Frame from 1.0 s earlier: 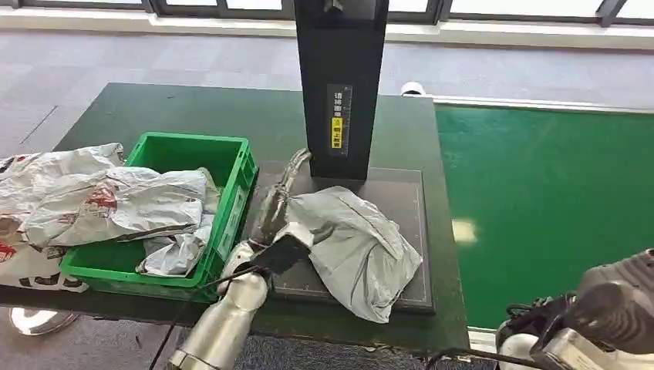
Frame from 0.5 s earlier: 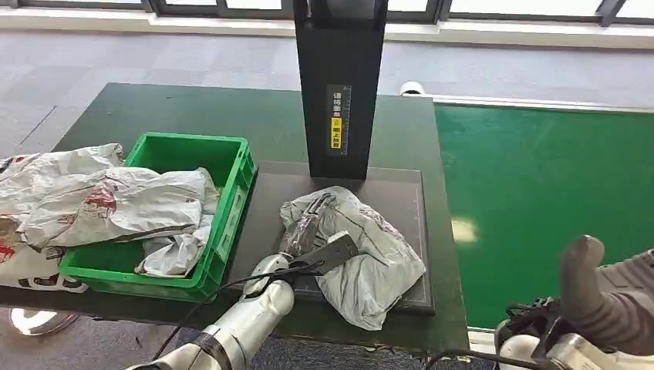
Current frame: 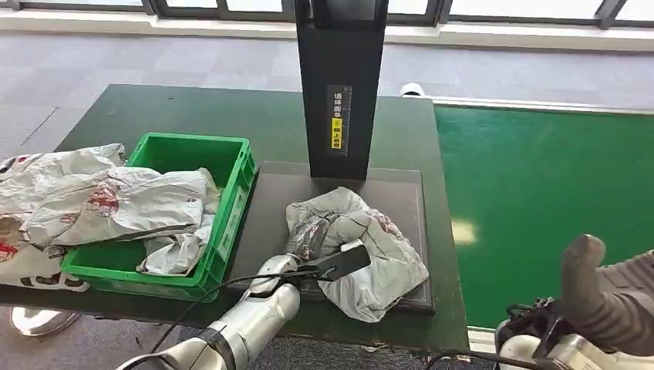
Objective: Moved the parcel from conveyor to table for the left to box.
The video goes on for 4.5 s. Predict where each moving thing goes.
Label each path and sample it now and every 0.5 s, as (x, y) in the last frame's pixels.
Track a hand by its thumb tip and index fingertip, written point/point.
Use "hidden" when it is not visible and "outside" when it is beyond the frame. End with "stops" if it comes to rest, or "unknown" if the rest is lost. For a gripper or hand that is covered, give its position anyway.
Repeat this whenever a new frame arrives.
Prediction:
grey plastic parcel bag: (358, 250) (346, 239) (297, 197) (209, 158) (137, 177) (145, 191) (151, 202) stops
left robot hand: (341, 243)/(336, 215) (328, 233)/(318, 207) (278, 198)/(262, 173) (189, 164)/(163, 141) (118, 182)/(82, 160) (133, 191)/(76, 151) (138, 185)/(68, 144) (129, 169)/(62, 144) (134, 162)/(51, 133) (218, 180)/(156, 126)
right robot hand: (590, 239)/(652, 254) (590, 239)/(652, 255) (592, 239)/(652, 256) (598, 241)/(652, 259) (599, 242)/(652, 260) (602, 245)/(652, 264) (603, 247)/(652, 267) (603, 248)/(652, 268) (596, 250)/(652, 267) (469, 236)/(523, 210)

